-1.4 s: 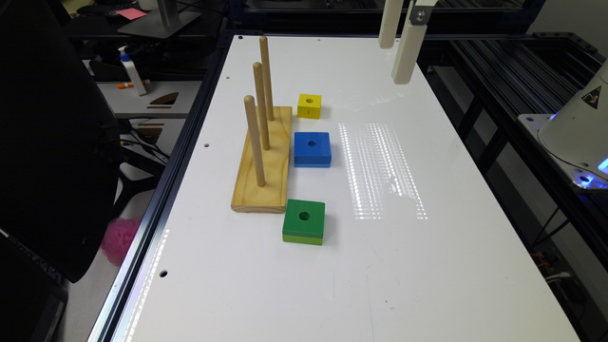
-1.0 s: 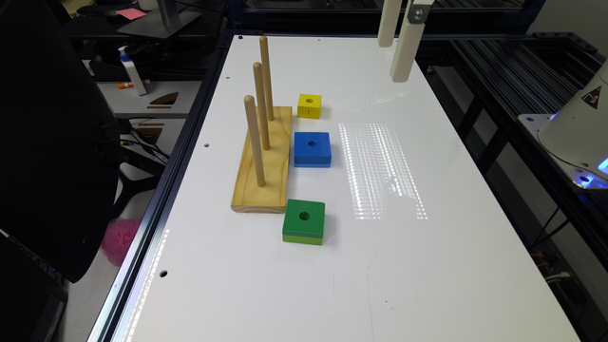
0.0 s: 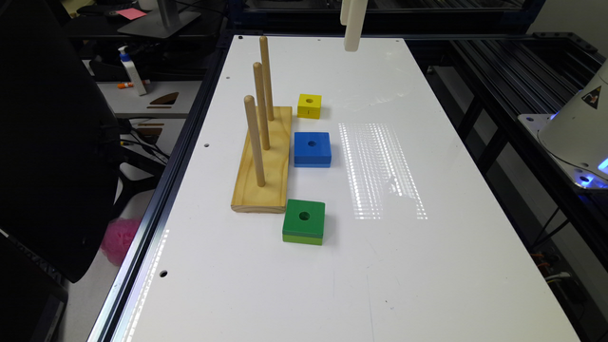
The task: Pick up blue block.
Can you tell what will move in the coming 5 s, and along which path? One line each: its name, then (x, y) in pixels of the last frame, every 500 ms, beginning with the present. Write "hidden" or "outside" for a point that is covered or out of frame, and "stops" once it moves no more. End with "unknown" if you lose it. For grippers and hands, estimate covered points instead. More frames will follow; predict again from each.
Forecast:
gripper: (349, 31) (344, 54) (338, 79) (332, 98) (328, 114) (318, 115) (313, 133) (310, 134) (311, 144) stops

